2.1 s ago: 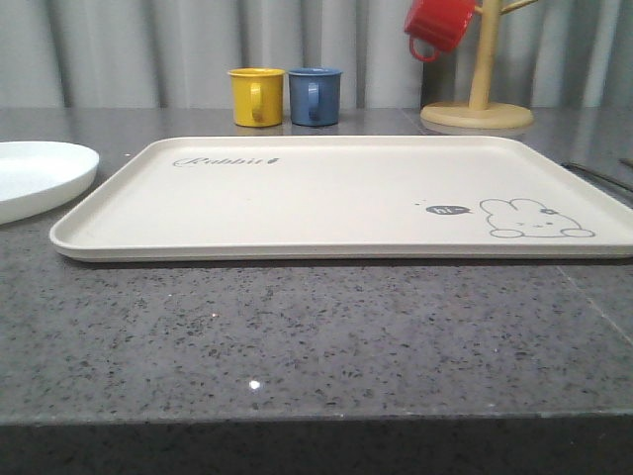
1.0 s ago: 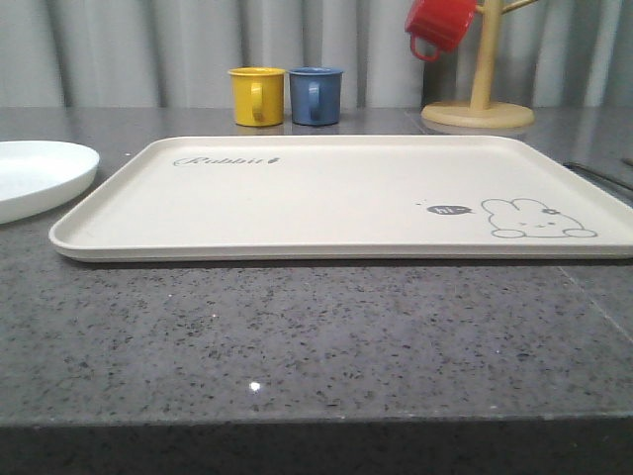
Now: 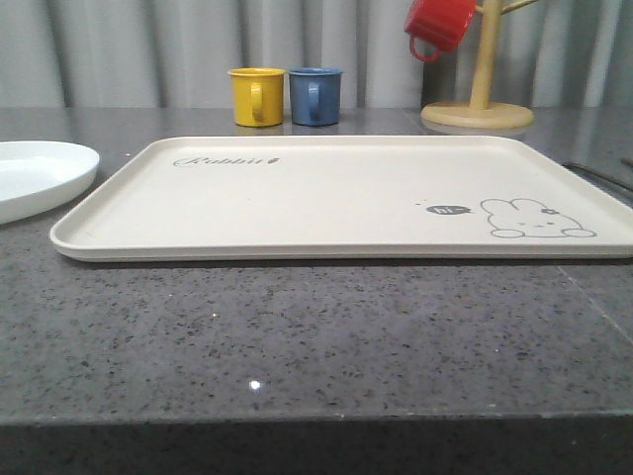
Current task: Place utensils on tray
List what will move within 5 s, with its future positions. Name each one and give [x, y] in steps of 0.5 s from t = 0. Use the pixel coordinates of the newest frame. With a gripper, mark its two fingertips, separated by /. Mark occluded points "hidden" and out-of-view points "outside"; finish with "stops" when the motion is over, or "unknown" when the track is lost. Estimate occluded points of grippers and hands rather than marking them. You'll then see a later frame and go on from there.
white plate: [36, 179] [36, 179] [36, 179] [39, 158] [45, 109] [113, 96] [218, 141] [241, 192] stops
left gripper: outside outside outside outside outside outside [119, 118]/[137, 107] [138, 154]/[176, 138] [88, 72]/[126, 61] [0, 35]/[25, 27] [0, 32]/[10, 24]

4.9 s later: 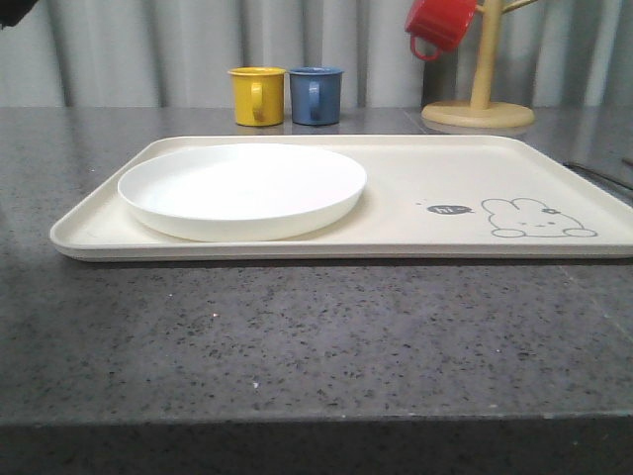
metal fork: [600, 177] [600, 177] [600, 177] [600, 177] [596, 122] [481, 179] [422, 197] stops
right gripper: outside outside [607, 185]/[631, 185] [621, 194]/[631, 197] [596, 125]/[611, 128] [455, 170]/[468, 172] [402, 177]/[421, 179] [488, 74]/[533, 69] outside outside outside

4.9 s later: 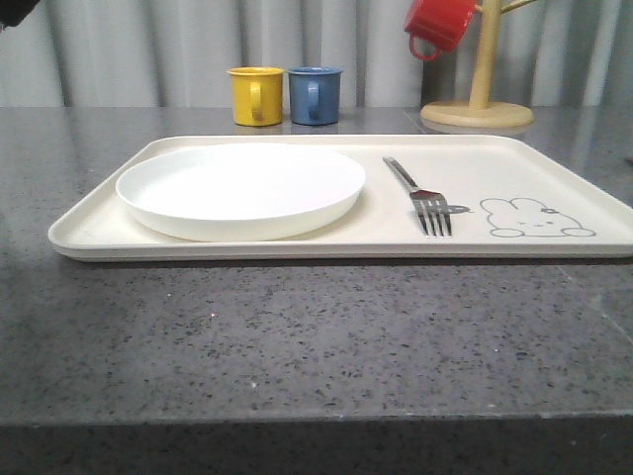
metal chopsticks: [629, 161] [592, 142] [497, 159] [483, 191] [482, 197] stops
metal spoon: hidden hidden hidden hidden hidden hidden hidden hidden [613, 110] [597, 131] [567, 182]
right gripper: outside [621, 161]/[631, 165] [495, 164]/[512, 169] [477, 189]/[496, 195] outside outside outside outside outside [544, 126]/[559, 131] [532, 169]/[546, 173]

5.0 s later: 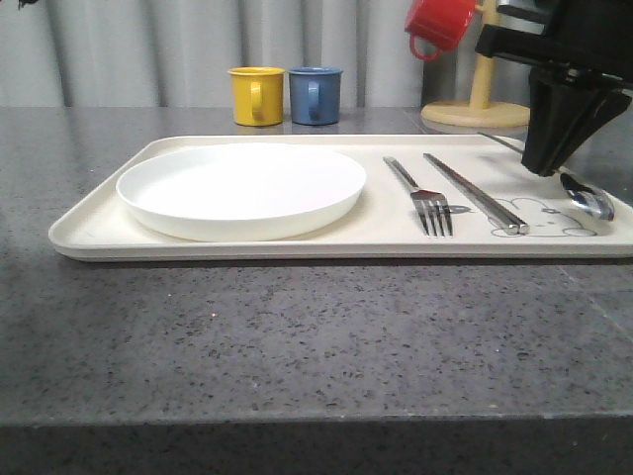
metal spoon: [567, 182] [558, 200] stops
right gripper: [532, 168]/[546, 173] [520, 180]/[543, 184] [514, 104]/[549, 108] outside outside outside outside outside outside outside outside

